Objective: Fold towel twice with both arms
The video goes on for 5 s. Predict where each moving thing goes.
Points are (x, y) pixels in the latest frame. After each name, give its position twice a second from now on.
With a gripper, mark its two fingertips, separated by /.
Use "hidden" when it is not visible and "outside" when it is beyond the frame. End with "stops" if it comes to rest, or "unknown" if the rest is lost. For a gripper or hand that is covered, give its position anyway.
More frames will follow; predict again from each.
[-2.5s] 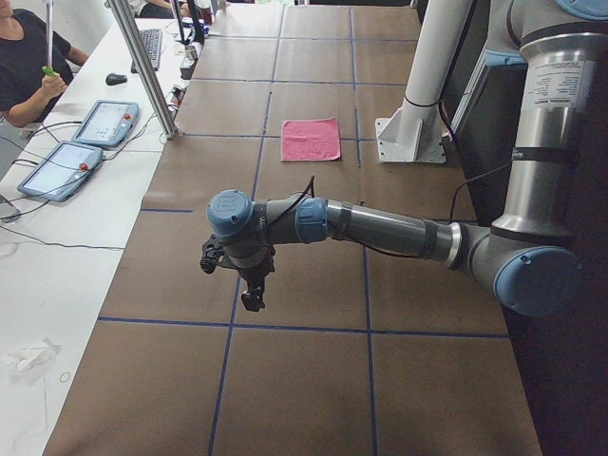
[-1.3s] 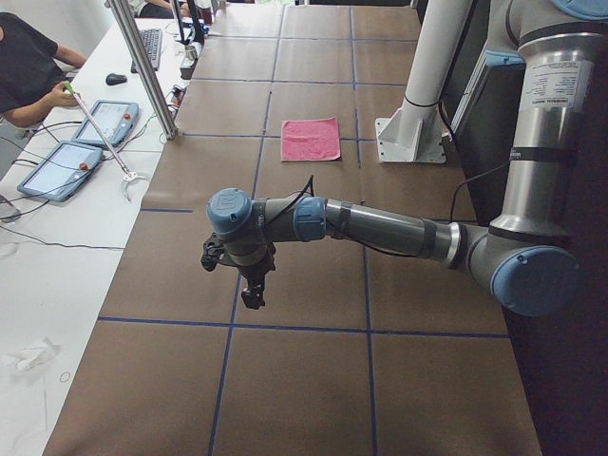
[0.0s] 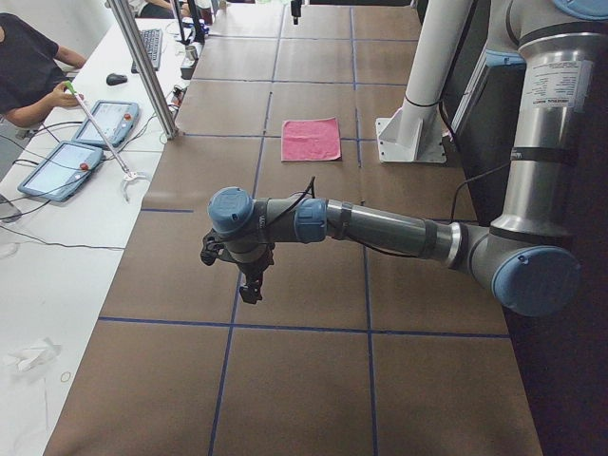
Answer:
robot's left gripper: (259, 298)/(270, 266) (257, 294)/(269, 263) (254, 289)/(266, 259) (255, 279)/(265, 249) (275, 234)/(277, 209) (299, 193)/(294, 171) (316, 176)/(310, 157) (335, 164)/(327, 147) (344, 165)/(336, 149) (341, 164)/(335, 153) (338, 157)/(338, 157)
robot's right gripper: (296, 24)/(299, 17) (296, 46)/(301, 40) (307, 83)/(314, 75) (321, 112)/(330, 104) (325, 119)/(333, 111) (328, 121)/(335, 114) (332, 121)/(335, 118) (333, 118)/(333, 118) stops

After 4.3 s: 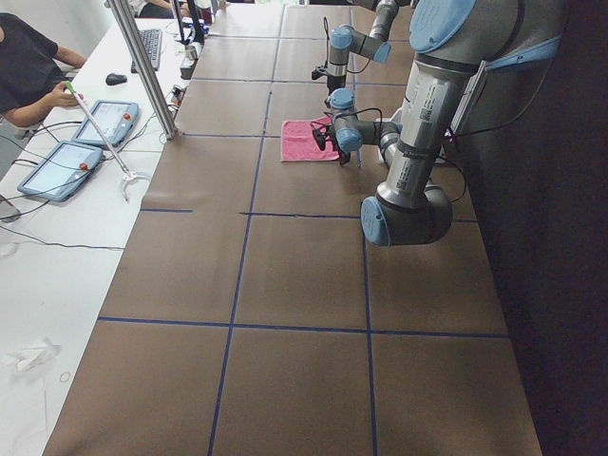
robot's left gripper: (342, 164)/(335, 151) (338, 159)/(337, 156) (338, 154)/(338, 154) (339, 148)/(339, 147) (328, 143)/(328, 143) (308, 141)/(308, 141) (304, 146)/(304, 146) (299, 149)/(299, 148) (293, 152)/(290, 146) (295, 152)/(288, 141) (306, 154)/(298, 144)
robot's right gripper: (332, 116)/(332, 116) (332, 116)/(332, 116) (333, 113)/(333, 113) (337, 110)/(337, 109) (333, 106)/(333, 106) (313, 102)/(313, 102) (299, 107)/(299, 107) (297, 109)/(298, 108) (293, 108)/(298, 106) (289, 104)/(298, 99) (285, 93)/(295, 88)

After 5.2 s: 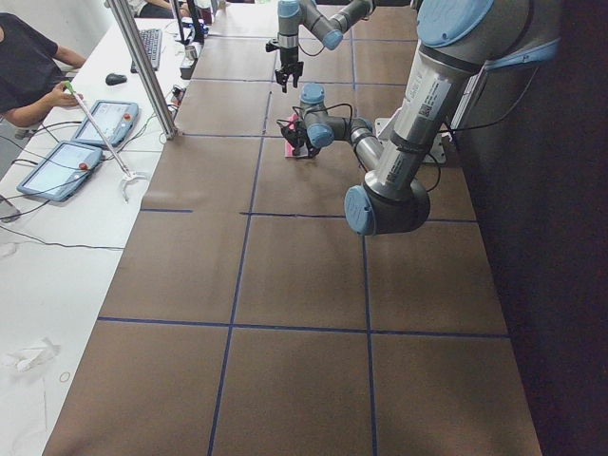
robot's left gripper: (309, 157)/(301, 147) (313, 158)/(304, 148) (318, 159)/(309, 149) (316, 156)/(313, 153) (307, 148)/(307, 147) (306, 147)/(306, 147) (301, 130)/(301, 130) (301, 114)/(301, 114) (305, 116)/(304, 113) (308, 114)/(305, 97) (300, 122)/(297, 102)
robot's right gripper: (285, 92)/(295, 88) (284, 91)/(295, 86) (283, 88)/(297, 82) (283, 87)/(297, 81) (283, 86)/(298, 80) (285, 84)/(299, 78) (287, 75)/(301, 70) (287, 71)/(300, 65) (289, 69)/(302, 63) (289, 68)/(302, 62) (284, 53)/(295, 47)

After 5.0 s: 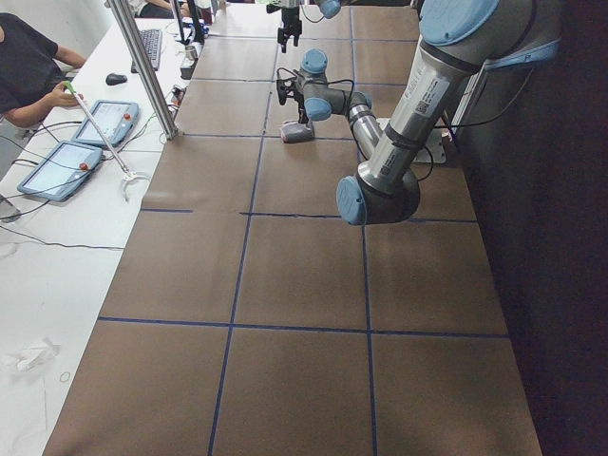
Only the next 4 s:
robot's left gripper: (300, 122)/(297, 102) (279, 159)/(280, 137) (255, 219)/(264, 195) (244, 273)/(260, 246) (272, 303)/(283, 272) (283, 303)/(292, 271) (285, 305)/(293, 273) stops
robot's right gripper: (284, 53)/(295, 47) (286, 31)/(293, 24) (290, 13)/(293, 5) (296, 2)/outside (301, 1)/outside stops

